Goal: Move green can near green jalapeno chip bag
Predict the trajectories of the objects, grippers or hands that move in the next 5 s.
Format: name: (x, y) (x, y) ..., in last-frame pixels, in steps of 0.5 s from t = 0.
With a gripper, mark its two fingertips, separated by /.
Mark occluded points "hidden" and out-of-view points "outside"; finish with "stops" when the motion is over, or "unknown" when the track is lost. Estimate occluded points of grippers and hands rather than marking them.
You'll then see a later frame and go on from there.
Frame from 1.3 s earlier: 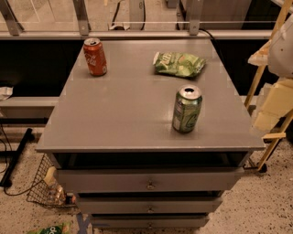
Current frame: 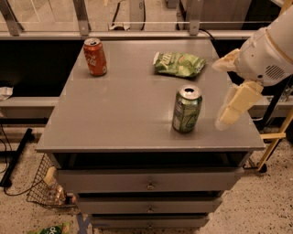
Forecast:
green soda can: (187, 109) (187, 109) (187, 109) (186, 110) (183, 110) (182, 104) (193, 76) (191, 70) (192, 60) (201, 52) (207, 52)
robot gripper: (220, 126)/(213, 66) (211, 127)/(204, 71) (202, 128)/(195, 76) (195, 127)/(187, 83) (187, 122)/(183, 87) (182, 112)/(182, 84) (192, 86)/(182, 59) (190, 78)/(186, 54) (189, 68)/(190, 46) (196, 59)/(197, 40) (201, 58)/(202, 39)

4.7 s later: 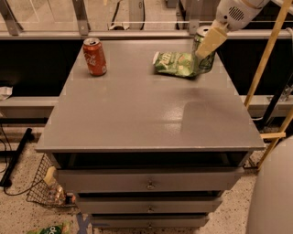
green soda can: (204, 50) (206, 55) (204, 62) (202, 65) (201, 63) (200, 62) (198, 63) (197, 63) (196, 63) (195, 63) (193, 63)
green jalapeno chip bag: (179, 64) (179, 64) (179, 64) (178, 63) (177, 62) (175, 61) (174, 60) stops
robot gripper: (198, 56)/(200, 38) (200, 60)/(201, 42) (196, 67)/(198, 49) (195, 69)/(196, 51) (194, 69)/(195, 52) (193, 67)/(194, 51) (192, 67)/(192, 51) (191, 66)/(191, 51) (190, 66)/(191, 51) (191, 68)/(193, 50) (192, 69)/(195, 49)

